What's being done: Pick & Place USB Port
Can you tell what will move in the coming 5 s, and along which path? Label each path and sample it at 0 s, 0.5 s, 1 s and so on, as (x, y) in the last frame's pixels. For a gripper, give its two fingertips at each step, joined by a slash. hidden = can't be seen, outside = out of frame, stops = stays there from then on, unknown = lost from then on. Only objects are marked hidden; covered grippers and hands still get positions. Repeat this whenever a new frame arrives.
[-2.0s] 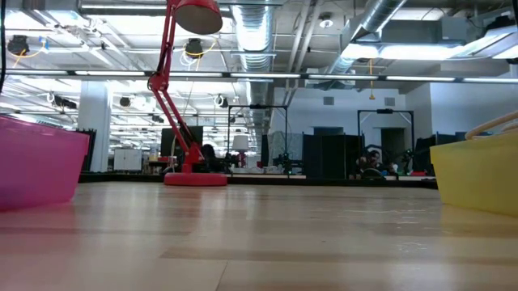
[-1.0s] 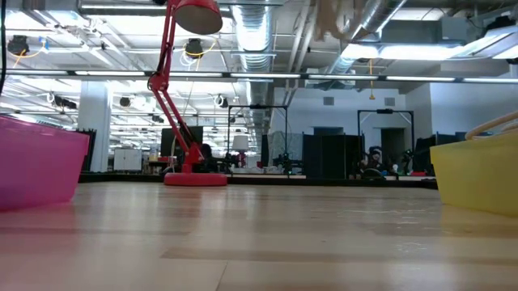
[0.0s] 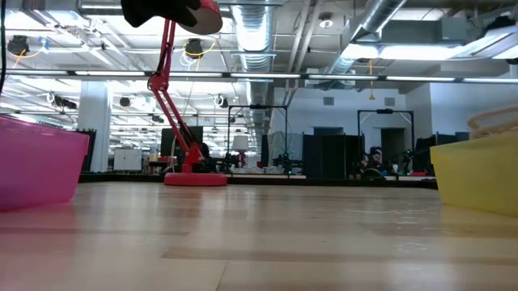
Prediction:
robot's left gripper: (195, 23)/(198, 8) (196, 22)/(198, 8) (196, 22)/(198, 8) (196, 22)/(198, 8) outside outside outside outside outside outside outside

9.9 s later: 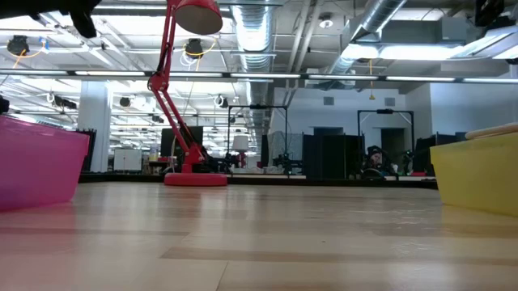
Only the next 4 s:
robot's left gripper: outside outside (135, 38)/(135, 38) (143, 77)/(143, 76) (144, 83)/(144, 83) (146, 107)/(146, 107) (146, 116)/(146, 116) stops
robot's right gripper: outside (429, 4)/(429, 4) (414, 44)/(414, 44) (405, 79)/(405, 79) (404, 87)/(404, 87) stops

